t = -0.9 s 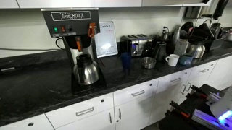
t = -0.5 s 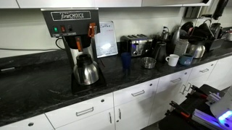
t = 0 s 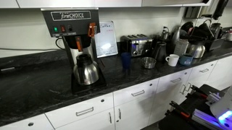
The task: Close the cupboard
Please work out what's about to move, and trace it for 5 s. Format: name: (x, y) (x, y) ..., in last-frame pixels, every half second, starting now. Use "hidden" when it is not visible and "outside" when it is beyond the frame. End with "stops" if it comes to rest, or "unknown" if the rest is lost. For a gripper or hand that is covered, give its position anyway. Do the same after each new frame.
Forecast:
grey cupboard door: (173, 3) (173, 3) (173, 3) (173, 3) (173, 3) (173, 3) (173, 2) (172, 2) (171, 2) (169, 2) (168, 2)

